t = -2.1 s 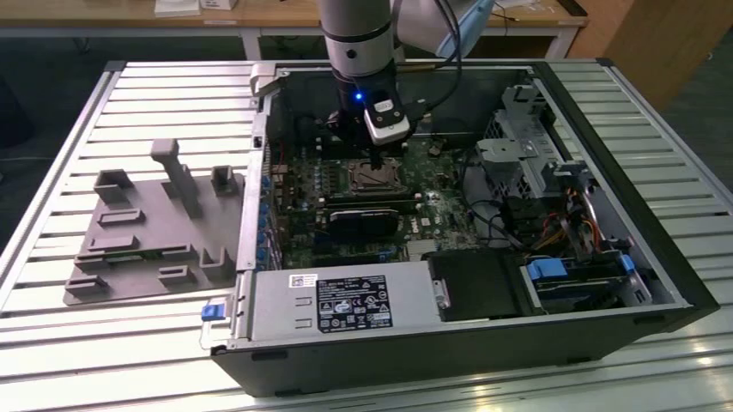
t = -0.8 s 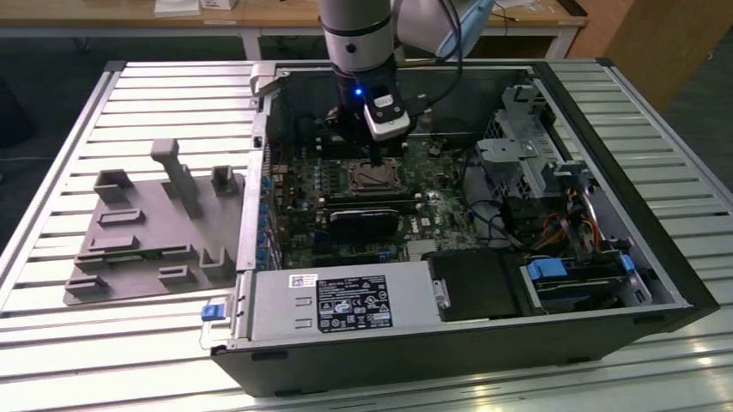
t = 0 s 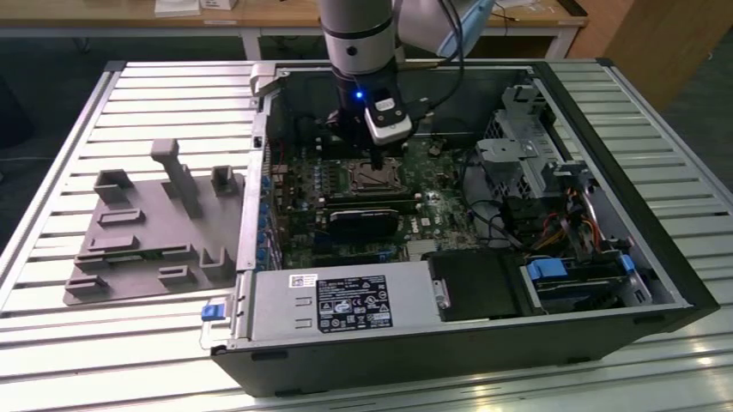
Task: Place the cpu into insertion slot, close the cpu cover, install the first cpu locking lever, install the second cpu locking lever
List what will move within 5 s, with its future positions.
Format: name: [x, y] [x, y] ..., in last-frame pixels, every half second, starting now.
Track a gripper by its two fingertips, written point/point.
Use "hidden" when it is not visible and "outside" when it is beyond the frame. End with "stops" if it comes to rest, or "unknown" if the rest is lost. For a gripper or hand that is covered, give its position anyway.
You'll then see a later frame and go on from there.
gripper: [378, 170]/[378, 170] [379, 174]/[378, 174] [379, 178]/[379, 178] [379, 181]/[379, 181] [377, 182]/[376, 182] [375, 185]/[374, 185] [371, 188]/[371, 188] [368, 191]/[367, 191] stops

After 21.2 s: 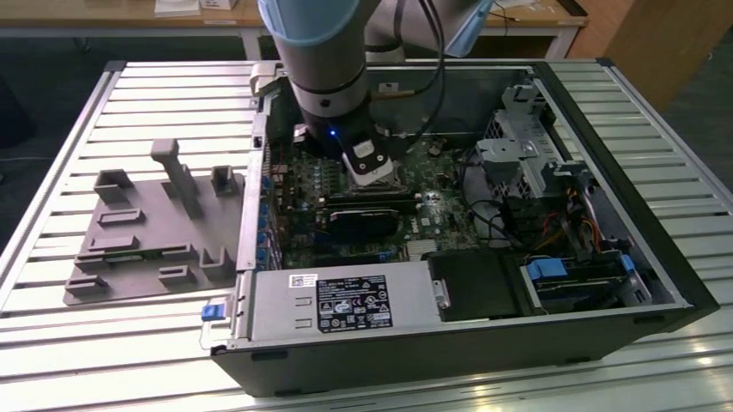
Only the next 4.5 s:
gripper: [350, 170]/[349, 170] [352, 174]/[351, 174] [355, 178]/[354, 178] [359, 179]/[359, 179] [364, 180]/[363, 180] [365, 178]/[365, 178] [367, 174]/[367, 174] [368, 176]/[367, 176] [367, 180]/[366, 180] [365, 183]/[365, 183]

